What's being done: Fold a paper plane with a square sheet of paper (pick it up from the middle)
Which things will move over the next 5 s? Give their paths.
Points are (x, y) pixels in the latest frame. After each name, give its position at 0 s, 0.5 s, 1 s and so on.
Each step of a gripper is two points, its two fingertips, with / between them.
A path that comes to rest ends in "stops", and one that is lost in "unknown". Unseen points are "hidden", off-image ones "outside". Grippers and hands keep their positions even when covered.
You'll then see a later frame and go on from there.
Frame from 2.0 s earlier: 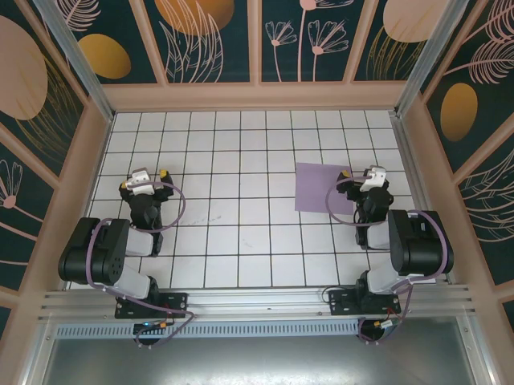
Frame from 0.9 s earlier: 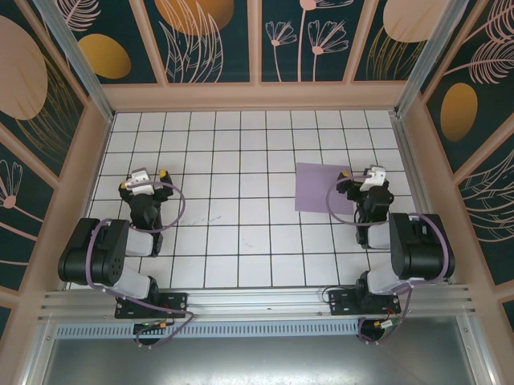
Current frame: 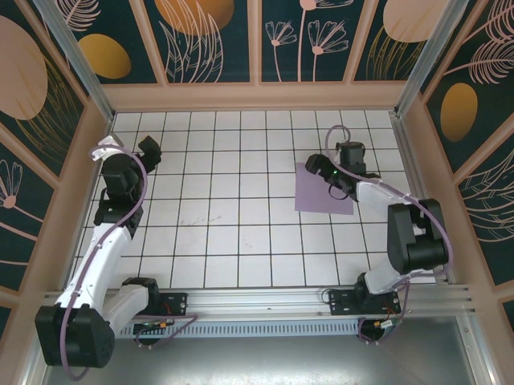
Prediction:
purple square sheet of paper: (324, 188) (322, 188) (302, 196) (281, 205) (281, 205) (281, 205) (282, 205) (281, 204) (276, 202) (265, 197) (259, 197)
robot's left gripper: (120, 157)/(145, 140) (135, 167)/(161, 154) (136, 170)/(163, 158) (138, 171)/(164, 159) (138, 170)/(164, 159) (139, 171)/(165, 160) (139, 172)/(165, 160) (140, 172)/(165, 160) (156, 177)/(178, 164) (179, 189)/(193, 177) (213, 197)/(222, 186)
robot's right gripper: (310, 163)/(327, 173) (295, 175)/(312, 184) (255, 197)/(273, 202) (265, 190)/(291, 189) (269, 203)/(292, 200) (272, 204)/(293, 200) (273, 202)/(294, 199) (270, 204)/(293, 200) (275, 202)/(290, 200) (262, 186)/(267, 187) (263, 190)/(267, 194)

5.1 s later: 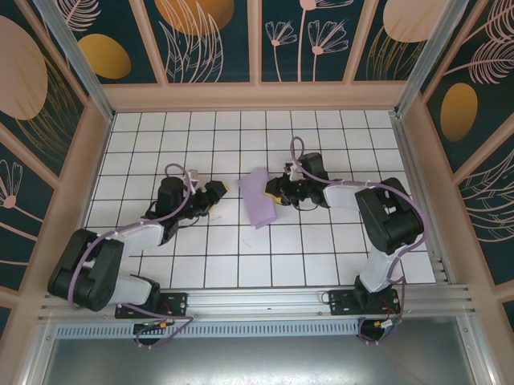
robot's left gripper: (219, 199)/(228, 189) (242, 199)/(247, 191) (248, 193)/(248, 192) (251, 189)/(251, 188) (248, 198)/(248, 197) (240, 202)/(241, 202) (239, 202)/(241, 201) (225, 193)/(241, 185) (206, 194)/(228, 181) (214, 191)/(233, 181) (226, 194)/(239, 186)
robot's right gripper: (263, 191)/(268, 195) (263, 189)/(267, 194) (263, 192)/(269, 199) (264, 190)/(278, 200) (265, 194)/(278, 201) (257, 197)/(268, 202) (256, 198)/(266, 202) (256, 201)/(267, 204) stops

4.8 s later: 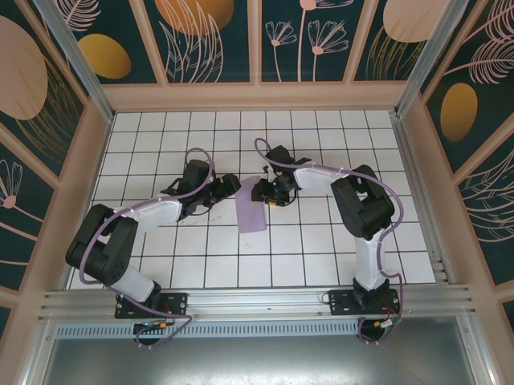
robot's left gripper: (222, 193)/(238, 184) (232, 196)/(241, 189) (239, 201)/(246, 196) (241, 204)/(246, 201) (242, 205)/(247, 202) (238, 197)/(243, 193) (225, 193)/(231, 189) (234, 195)/(238, 191) (244, 202)/(246, 201) (245, 205)/(245, 205) (245, 206)/(245, 206)

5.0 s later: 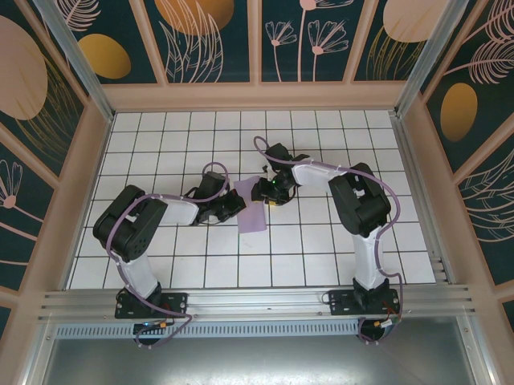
robot's right gripper: (256, 205)/(268, 207) (257, 204)/(269, 206) (264, 197)/(274, 198) (254, 198)/(254, 198) (257, 204)/(257, 204) (260, 196)/(261, 196) (260, 196)/(260, 196) (252, 188)/(253, 188) (256, 183)/(257, 183) (268, 183)/(269, 183) (256, 206)/(256, 207)

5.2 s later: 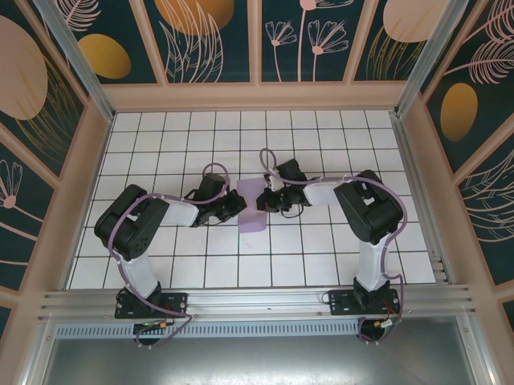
robot's left gripper: (245, 207)/(245, 207) (245, 207)/(245, 207) (245, 207)/(245, 207) (245, 207)/(245, 207) (245, 207)/(245, 206) (245, 207)/(245, 206) (243, 207)/(243, 207) (248, 199)/(250, 199) (263, 215)/(264, 215) (266, 218)/(266, 218) (265, 224)/(266, 224)
robot's right gripper: (257, 208)/(258, 208) (260, 205)/(260, 205) (255, 218)/(255, 218) (266, 230)/(266, 230) (261, 210)/(262, 210) (263, 221)/(263, 221) (263, 191)/(263, 191) stops

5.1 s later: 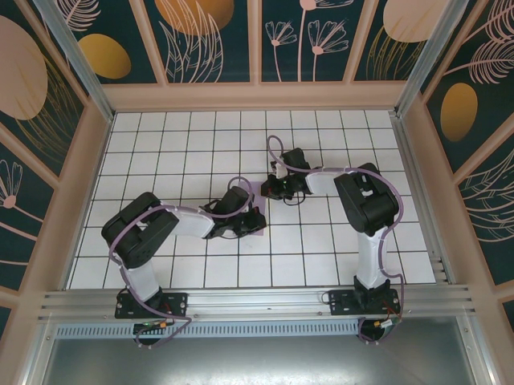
robot's left gripper: (265, 226)/(266, 226) (264, 233)/(264, 233) (264, 233)/(264, 233) (263, 224)/(264, 224) (261, 229)/(261, 228) (261, 228)/(261, 228) (261, 228)/(262, 228) (253, 212)/(267, 206) (224, 218)/(243, 207) (227, 229)/(245, 217) (231, 231)/(248, 219)
robot's right gripper: (261, 194)/(261, 194) (261, 194)/(261, 194) (260, 210)/(260, 210) (259, 209)/(260, 209) (259, 209)/(260, 209) (263, 191)/(263, 191) (264, 180)/(265, 181) (271, 178)/(271, 178) (255, 198)/(257, 199) stops

